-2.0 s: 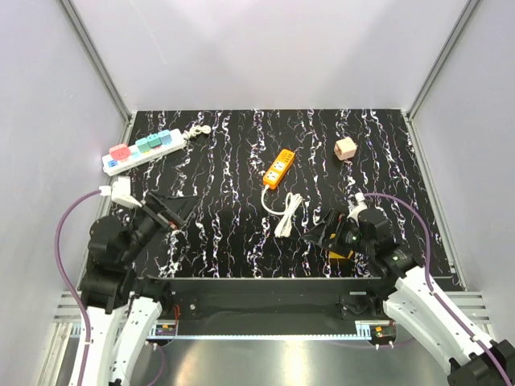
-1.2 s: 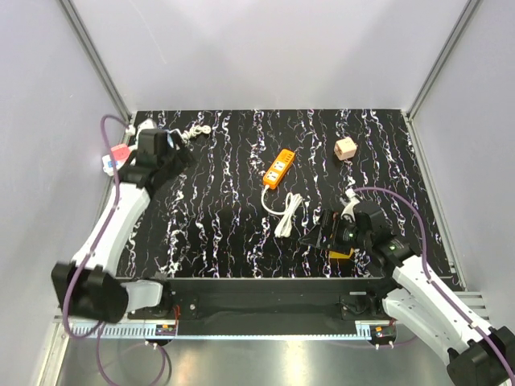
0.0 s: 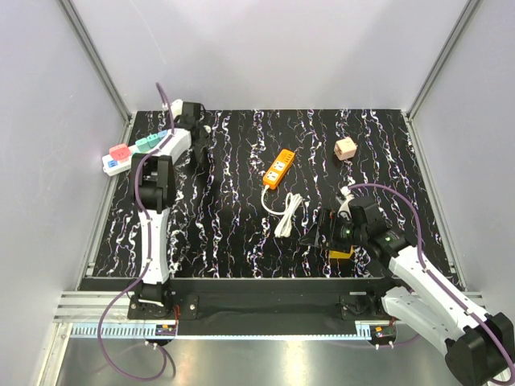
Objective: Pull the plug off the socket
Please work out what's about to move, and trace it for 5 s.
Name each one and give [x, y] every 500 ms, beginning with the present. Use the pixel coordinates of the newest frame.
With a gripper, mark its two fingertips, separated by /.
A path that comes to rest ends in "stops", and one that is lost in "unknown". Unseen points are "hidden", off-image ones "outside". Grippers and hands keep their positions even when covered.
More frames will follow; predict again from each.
white power strip: [144, 152] [144, 152] [144, 152] [143, 152] [150, 159] [179, 178] [198, 203] [204, 210] stops
blue plug: [165, 137] [164, 136] [163, 135] [163, 136] [170, 147] [197, 180] [216, 211] hidden [221, 220] stops
teal plug: [154, 141] [153, 140] [153, 140] [152, 140] [159, 149] [187, 176] [209, 204] hidden [212, 212] [212, 212] hidden
robot's left gripper: [190, 142]/[199, 136] [190, 139]/[195, 133] [188, 138]/[193, 132] [190, 133]/[190, 133] [200, 150]/[200, 150] [230, 200]/[230, 200] [245, 238]/[246, 238] [231, 239]/[248, 236] [195, 220]/[207, 210] [208, 226]/[217, 220] [218, 223]/[228, 218]
robot's right gripper: [301, 241]/[321, 246] [302, 240]/[321, 245] [302, 239]/[322, 244] [303, 238]/[323, 243] [303, 238]/[323, 243] [302, 238]/[323, 243] [298, 238]/[318, 242] [288, 230]/[307, 234] [255, 227]/[274, 224] [243, 226]/[262, 223] [241, 231]/[256, 225]

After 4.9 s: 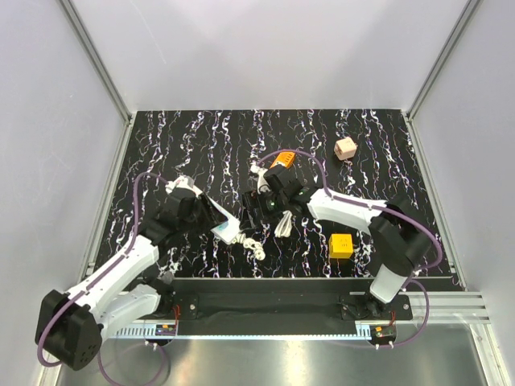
white power strip: [204, 210] [204, 210] [204, 209] [204, 208] [203, 207] [201, 205] [206, 203] [212, 203] stops
blue plug: [221, 220] hidden [220, 218] [222, 217] [222, 216] [223, 211] [229, 201] [237, 199] [241, 199] stops
orange power strip: [278, 169] [278, 169] [278, 169] [278, 169] [278, 168] [279, 167] [281, 163] [283, 160] [284, 159] hidden hidden
robot's left gripper: [216, 223]/[225, 218] [215, 227]/[226, 222] [214, 222]/[225, 217] [210, 219]/[221, 212] [205, 216]/[218, 212] [201, 201]/[218, 201] [206, 206]/[222, 207] [199, 200]/[216, 199] [178, 202]/[191, 194] [194, 217]/[194, 217] [198, 209]/[198, 209]
robot's right gripper: [241, 228]/[258, 221] [241, 240]/[253, 233] [242, 237]/[250, 232] [250, 216]/[264, 210] [244, 236]/[255, 232] [235, 241]/[247, 240] [254, 213]/[268, 212] [263, 214]/[278, 213] [255, 207]/[272, 202] [254, 194]/[272, 185] [249, 198]/[266, 188]

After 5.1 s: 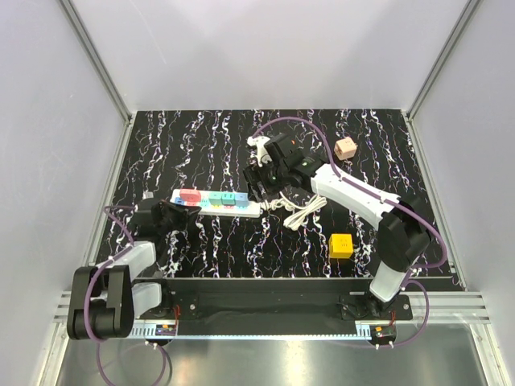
robot's left gripper: [199, 208]/[199, 208] [202, 207]/[202, 207] [205, 206]/[205, 206] [212, 206]/[212, 206] stops
robot's right gripper: [249, 198]/[267, 187] [245, 209]/[255, 188] [245, 212]/[252, 188] [248, 205]/[253, 185] [243, 202]/[246, 186] [241, 206]/[243, 193] [236, 201]/[237, 193] [236, 201]/[237, 194] [237, 205]/[239, 194] [241, 207]/[243, 197] [240, 206]/[242, 199]

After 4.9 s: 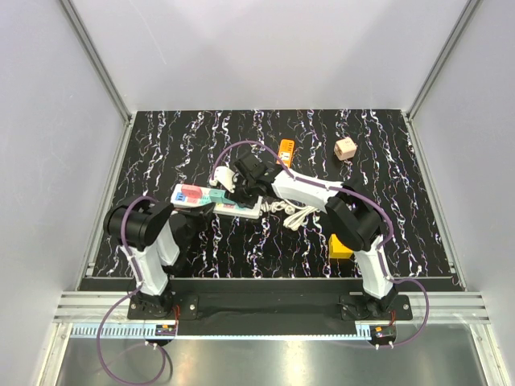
blue plug: hidden hidden hidden hidden hidden [348, 179] [384, 188] [400, 189] [401, 185] stops
robot's left gripper: [213, 203]/[213, 203] [213, 205]/[213, 205] [216, 201]/[216, 201] [216, 200]/[216, 200] [217, 200]/[217, 200] [215, 214]/[215, 214] [218, 212]/[218, 212] [223, 217]/[223, 217] [223, 217]/[223, 217] [223, 217]/[223, 217] [227, 218]/[227, 217]
robot's right gripper: [241, 205]/[242, 198] [240, 207]/[242, 200] [241, 206]/[244, 199] [241, 202]/[244, 195] [243, 191]/[247, 184] [320, 177]/[327, 178] [411, 191]/[414, 199] [400, 185]/[402, 192] [401, 173]/[406, 191] [390, 161]/[407, 181] [307, 166]/[332, 167]

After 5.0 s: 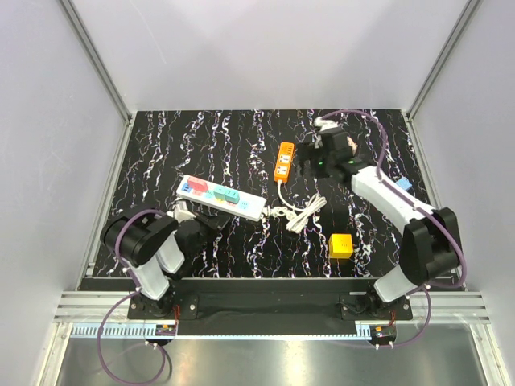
robot's left gripper: [227, 217]/[228, 216] [219, 201]/[219, 200] [210, 211]/[210, 211] [208, 201]/[208, 201] [209, 210]/[209, 210] [207, 192]/[207, 192] stops
robot's right gripper: [297, 170]/[321, 169] [281, 179]/[304, 174] [277, 179]/[299, 173] [275, 182]/[298, 175] [274, 182]/[297, 175] [273, 183]/[295, 176] [270, 183]/[292, 175] [243, 197]/[259, 181] [238, 199]/[249, 185] [227, 202]/[236, 191] [229, 202]/[234, 196]

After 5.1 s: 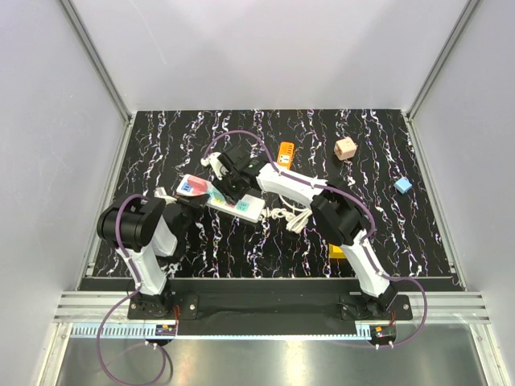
white power strip: [220, 198] [222, 197] [223, 195] [225, 193] [226, 191] [224, 189] [224, 188] [224, 187] stops
robot's left gripper: [207, 194]/[207, 194] [208, 190]/[208, 190] [212, 187]/[212, 187] [213, 183]/[213, 183] [214, 179]/[214, 179] stops
robot's right gripper: [229, 202]/[234, 196] [229, 201]/[234, 195] [229, 200]/[235, 195] [229, 195]/[235, 190] [228, 191]/[233, 186] [227, 190]/[233, 186] [225, 187]/[231, 182] [225, 186]/[230, 182] [225, 185]/[230, 181] [224, 183]/[230, 179] [222, 178]/[228, 174]

